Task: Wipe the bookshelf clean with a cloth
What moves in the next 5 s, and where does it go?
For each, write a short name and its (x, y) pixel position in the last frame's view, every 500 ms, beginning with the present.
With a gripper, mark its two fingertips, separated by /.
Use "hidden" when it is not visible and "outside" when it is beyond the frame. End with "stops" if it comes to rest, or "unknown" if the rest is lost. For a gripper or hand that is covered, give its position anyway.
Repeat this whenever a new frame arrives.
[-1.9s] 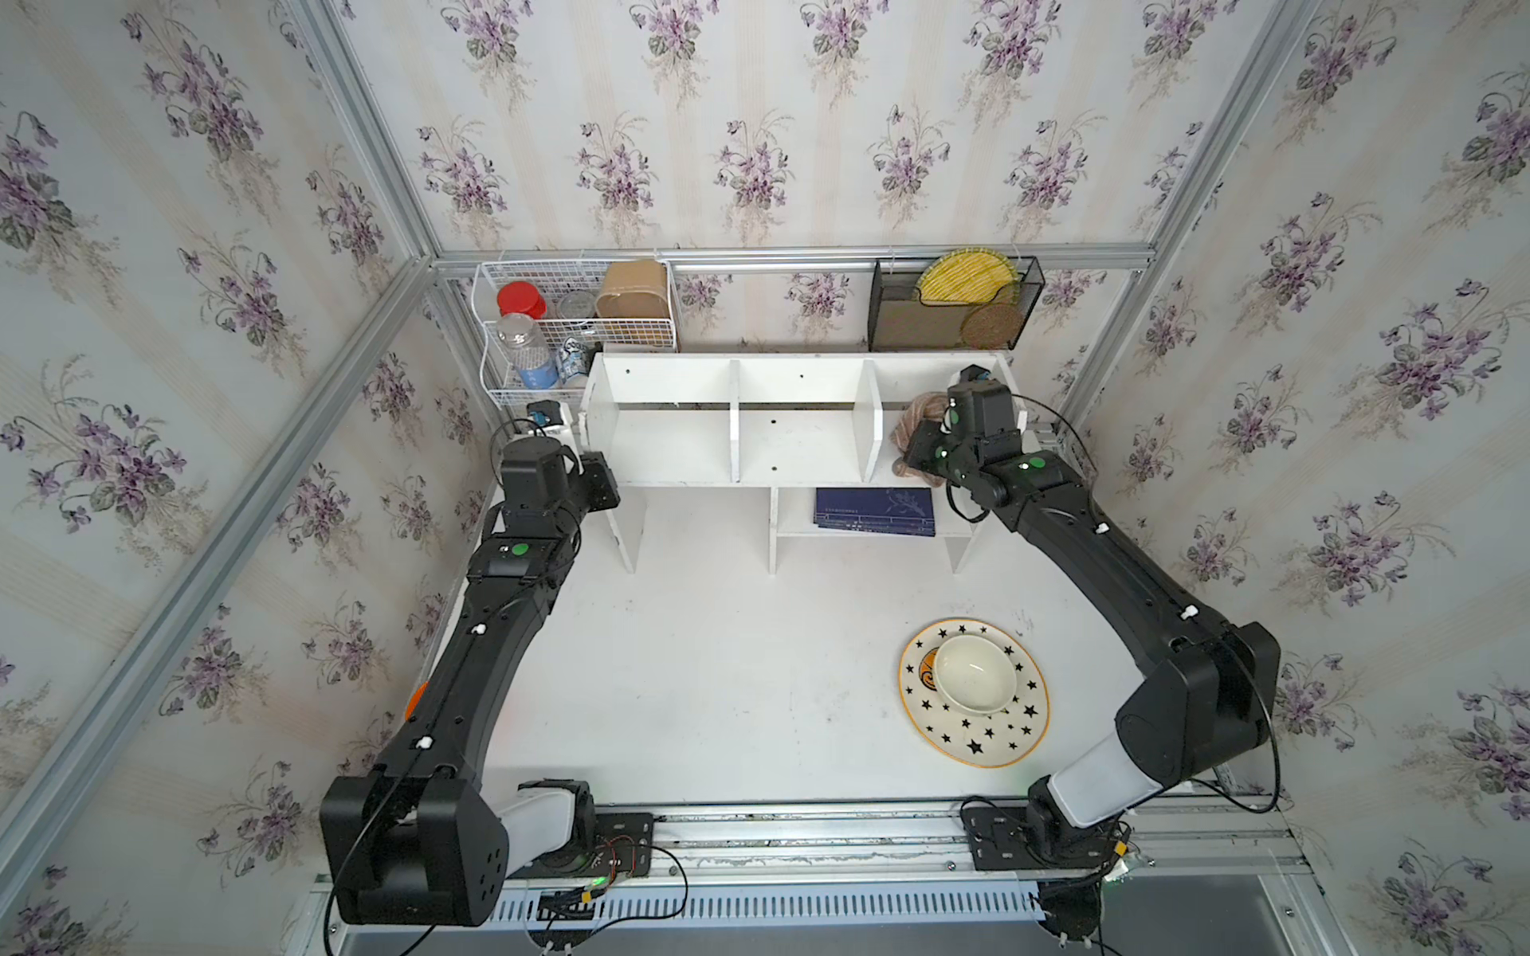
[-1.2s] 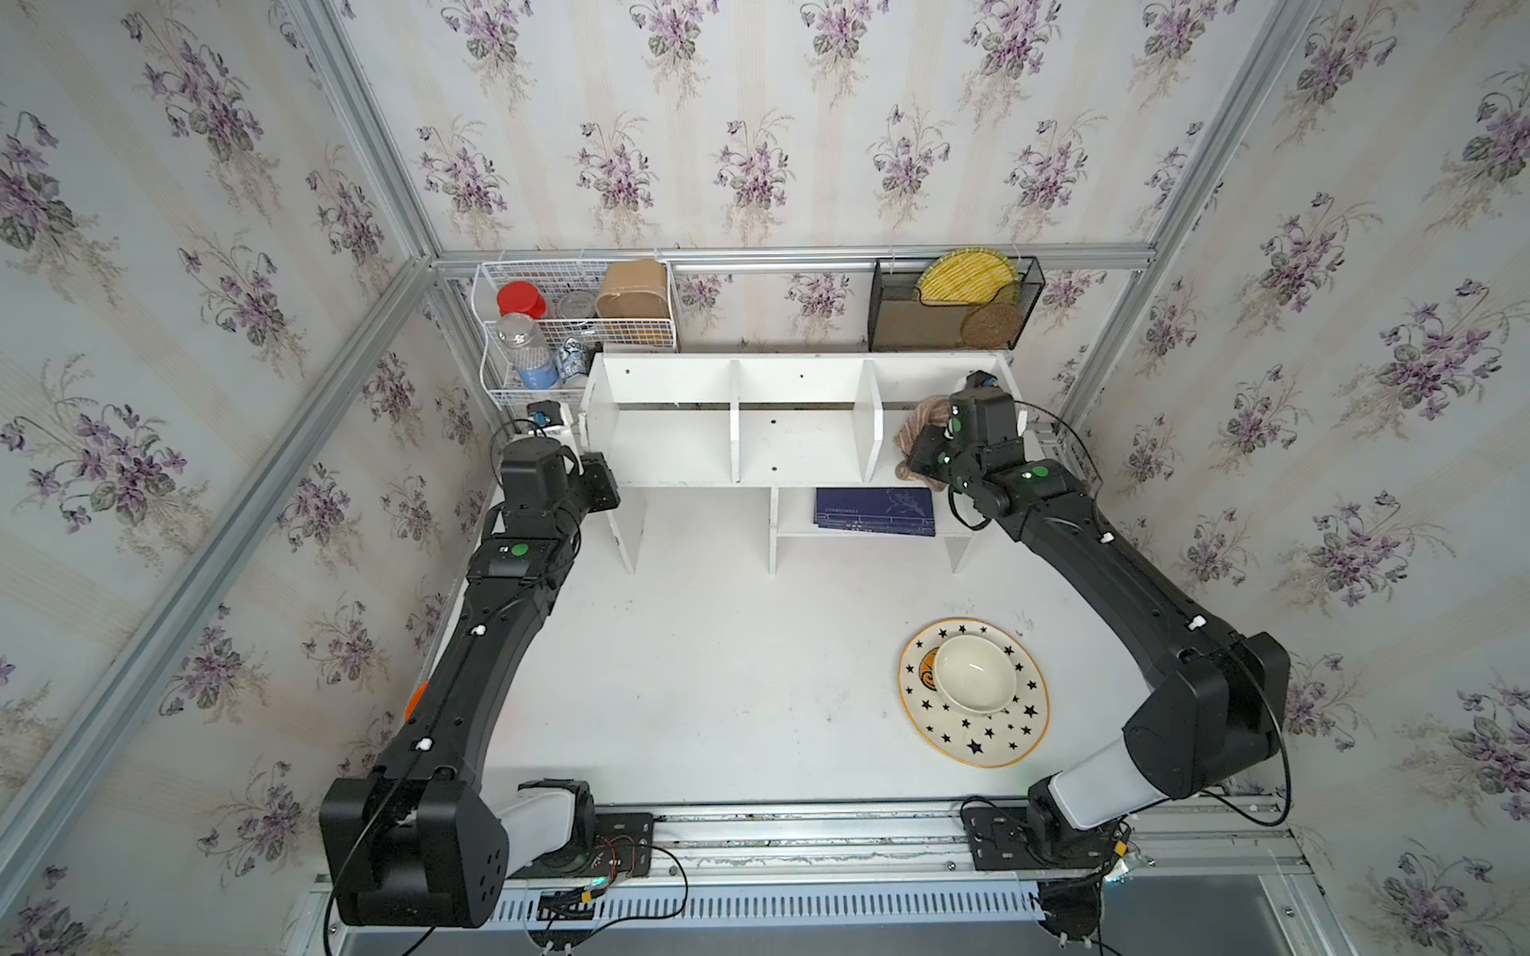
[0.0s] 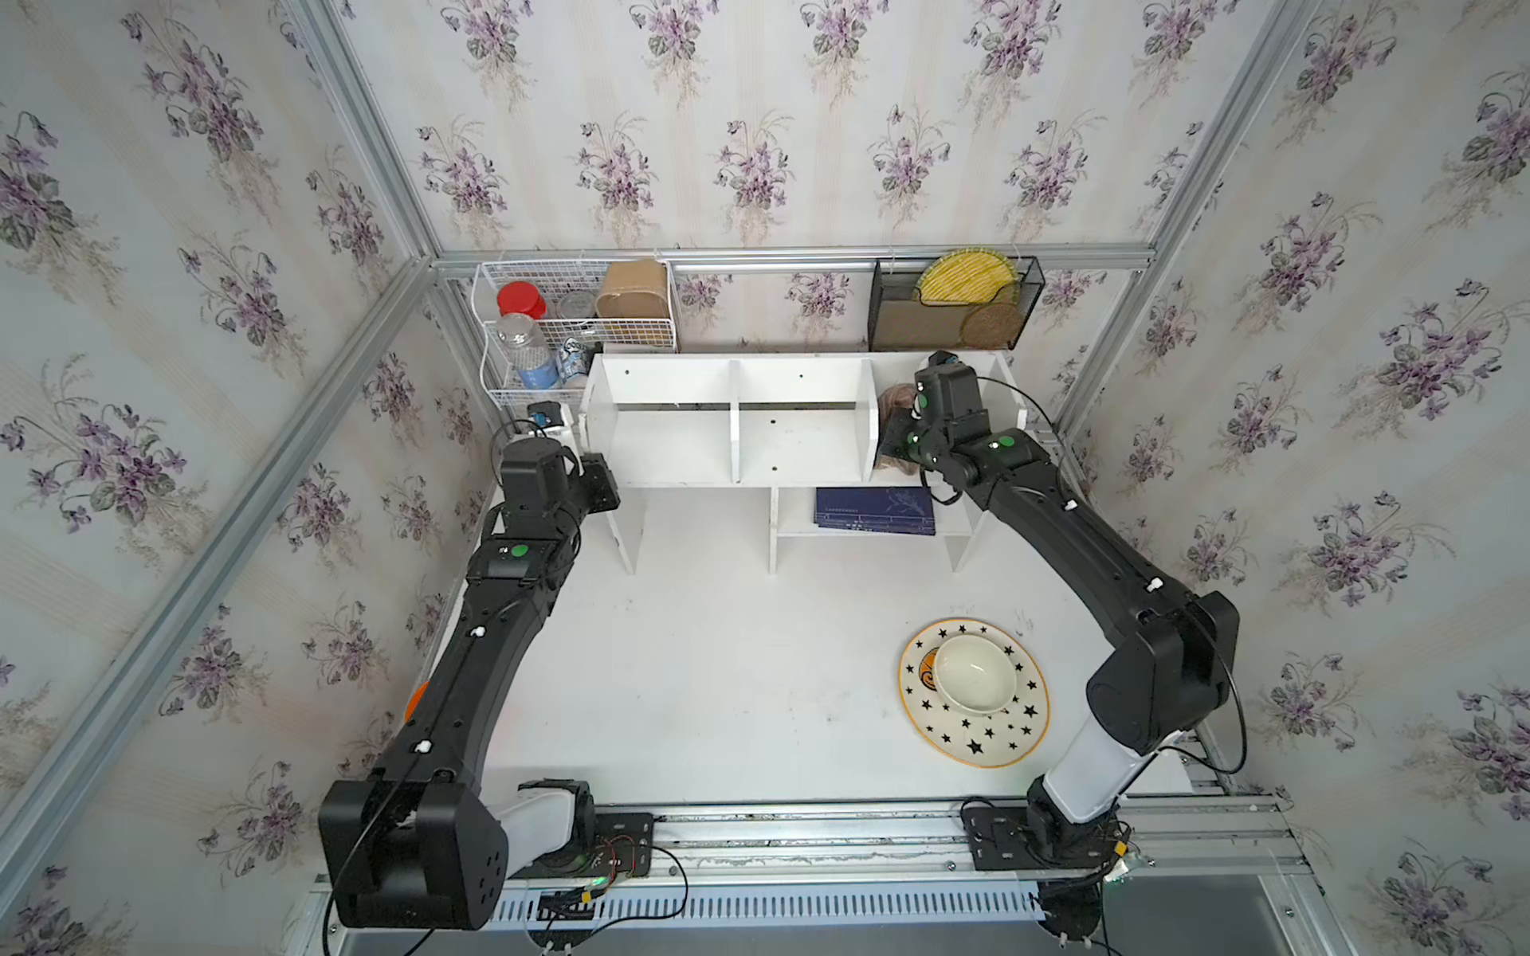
pink striped cloth: (901, 425) (917, 429) (918, 423) (907, 397) (891, 366) (957, 368) (973, 368) (837, 357) (845, 360) (815, 363) (787, 369)
robot's right gripper: (894, 427)/(898, 428) (912, 443)/(915, 444) (914, 422)/(917, 423) (940, 344)/(944, 345) (865, 344)/(868, 344) (977, 328)/(981, 330) (983, 339)/(987, 341) (817, 338)/(821, 338) (862, 328)/(866, 328) (765, 347)/(769, 347) (818, 332)/(822, 332)

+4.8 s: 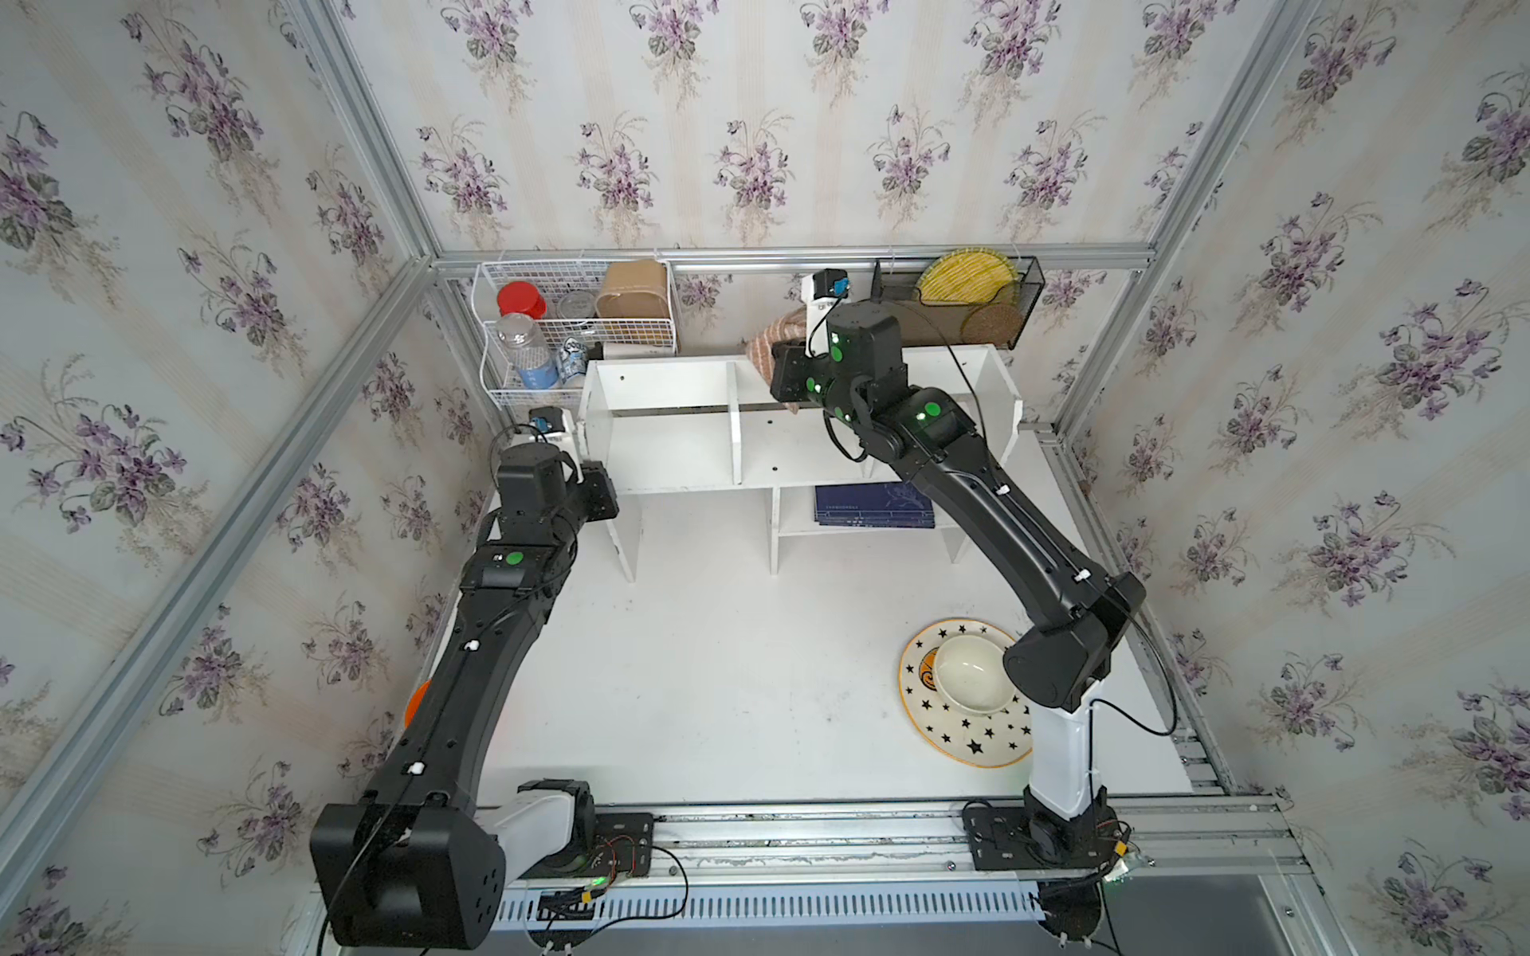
pink striped cloth: (782, 366) (794, 373) (770, 376) (753, 473) (724, 499) (705, 463) (672, 403) (665, 397) (651, 397) (694, 380) (675, 371)
robot's left gripper: (590, 467)/(600, 466) (590, 467)/(599, 465) (577, 472)/(601, 467) (511, 464)/(567, 442) (674, 455)/(692, 472) (689, 464)/(690, 464) (647, 356)/(650, 356) (645, 356)/(648, 355) (642, 352)/(645, 351) (703, 333)/(706, 332) (660, 322)/(663, 321)
robot's right gripper: (779, 346)/(782, 346) (778, 345)/(782, 345) (766, 350)/(770, 349) (746, 454)/(749, 453) (713, 479)/(714, 476) (717, 478)/(718, 475) (971, 363)/(1020, 383) (1001, 387)/(1034, 399) (1001, 392)/(1011, 393) stops

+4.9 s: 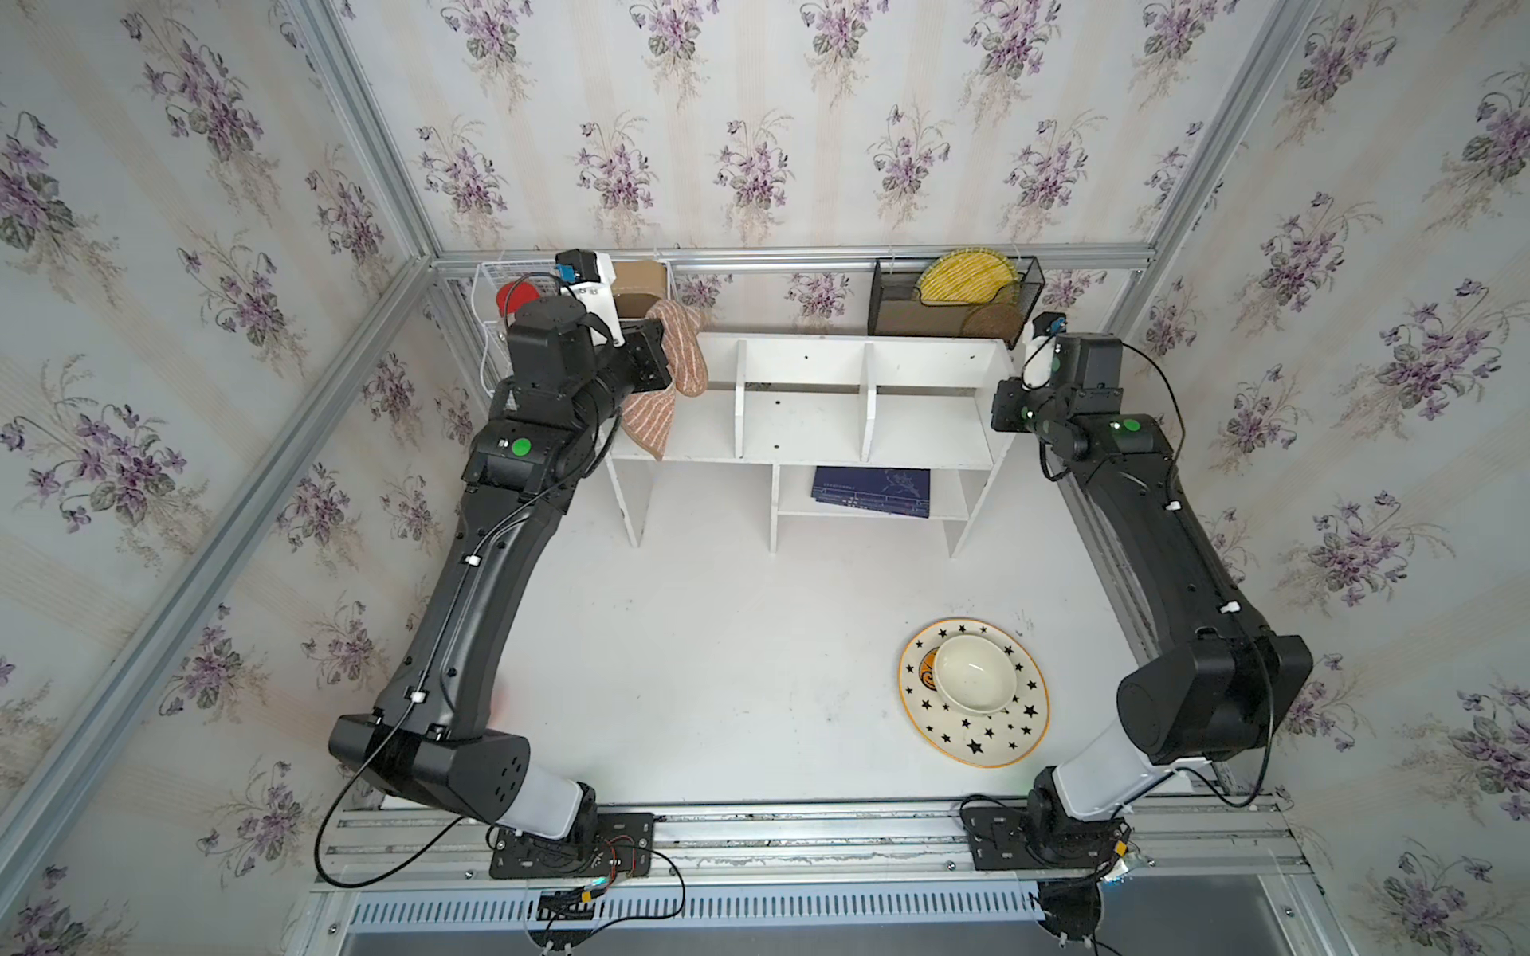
pink striped cloth: (665, 375) (741, 344) (612, 378) (741, 357) (637, 381) (656, 397) (641, 445) (643, 476) (643, 446) (668, 455) (675, 440)
robot's left gripper: (657, 324)/(660, 324) (723, 300)/(726, 299) (564, 364)/(567, 362) (741, 316)/(744, 315) (632, 327)/(635, 326) (641, 349)/(645, 348) (610, 415)/(613, 414) (654, 443)/(656, 443) (631, 409)/(634, 408) (666, 414)/(668, 413) (624, 419)/(626, 418)

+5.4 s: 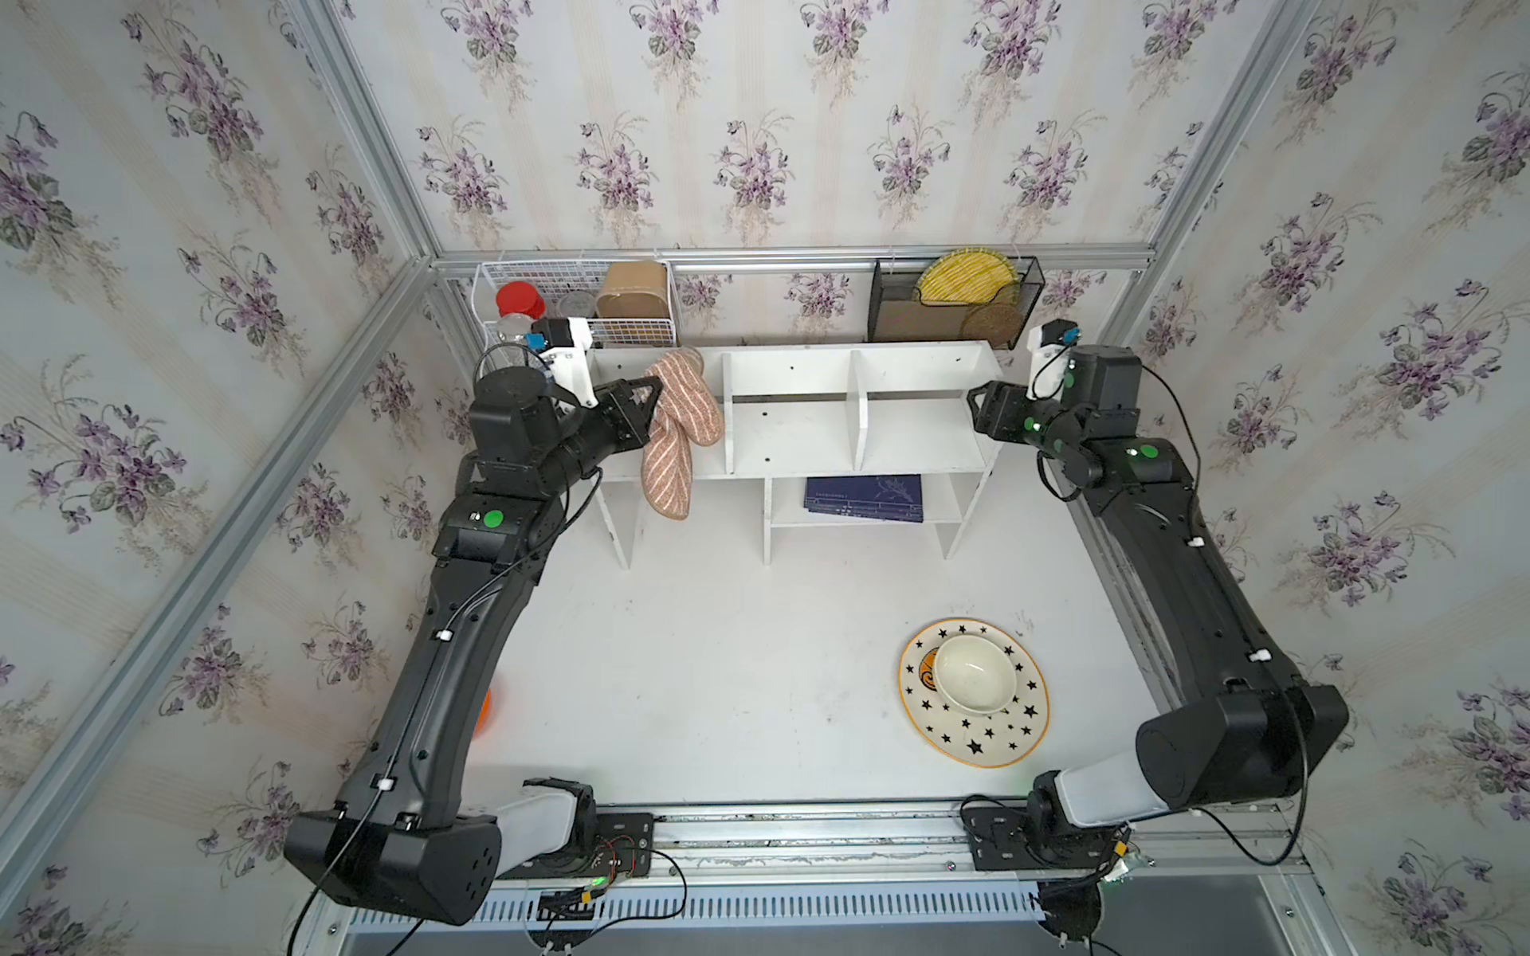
pink striped cloth: (679, 425) (723, 404) (739, 411) (766, 402) (875, 326) (914, 354) (926, 404) (900, 430) (909, 432) (852, 417) (821, 421)
robot's left gripper: (656, 382)/(659, 381) (693, 360)/(694, 361) (704, 378)/(704, 379) (718, 403)/(718, 404) (577, 382)/(622, 371) (550, 453)/(590, 434) (581, 445)/(605, 434) stops
robot's right gripper: (972, 394)/(1014, 400) (800, 419)/(841, 410) (741, 424)/(740, 408) (735, 391)/(734, 388) (893, 281)/(895, 282) (966, 330)/(969, 331) (912, 384)/(915, 385) (886, 424)/(889, 424) (922, 422)/(925, 423) (863, 377)/(867, 377) (792, 396)/(796, 396)

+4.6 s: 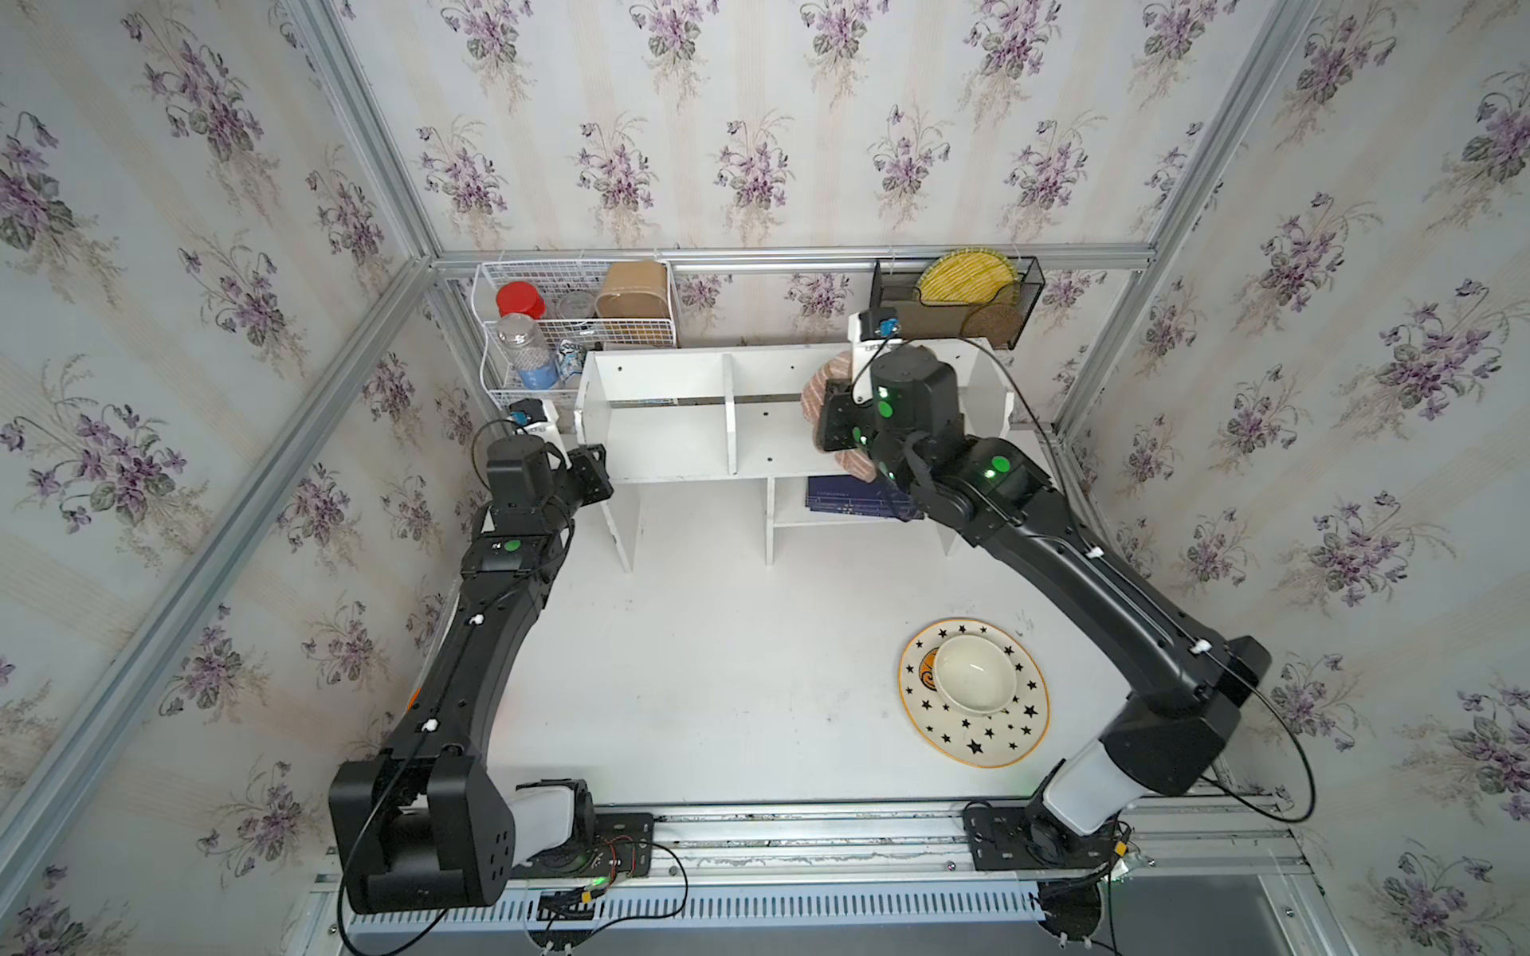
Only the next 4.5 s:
pink striped cloth: (837, 413) (818, 423) (783, 450) (788, 507) (793, 564) (815, 627) stops
robot's left gripper: (589, 453)/(604, 448) (590, 447)/(604, 443) (591, 446)/(605, 441) (591, 445)/(605, 441) (570, 448)/(610, 434) (558, 502)/(608, 484) (587, 516)/(644, 506) (536, 565)/(589, 553) (560, 565)/(610, 557) (564, 554)/(614, 547)
robot's right gripper: (831, 384)/(835, 384) (796, 403)/(800, 403) (776, 431)/(780, 431) (780, 429)/(783, 429) (770, 537)/(774, 535) (800, 619)/(803, 618) (795, 583)/(851, 574) (1025, 550)/(1090, 584) (1001, 575)/(1064, 595) (989, 539)/(1049, 551)

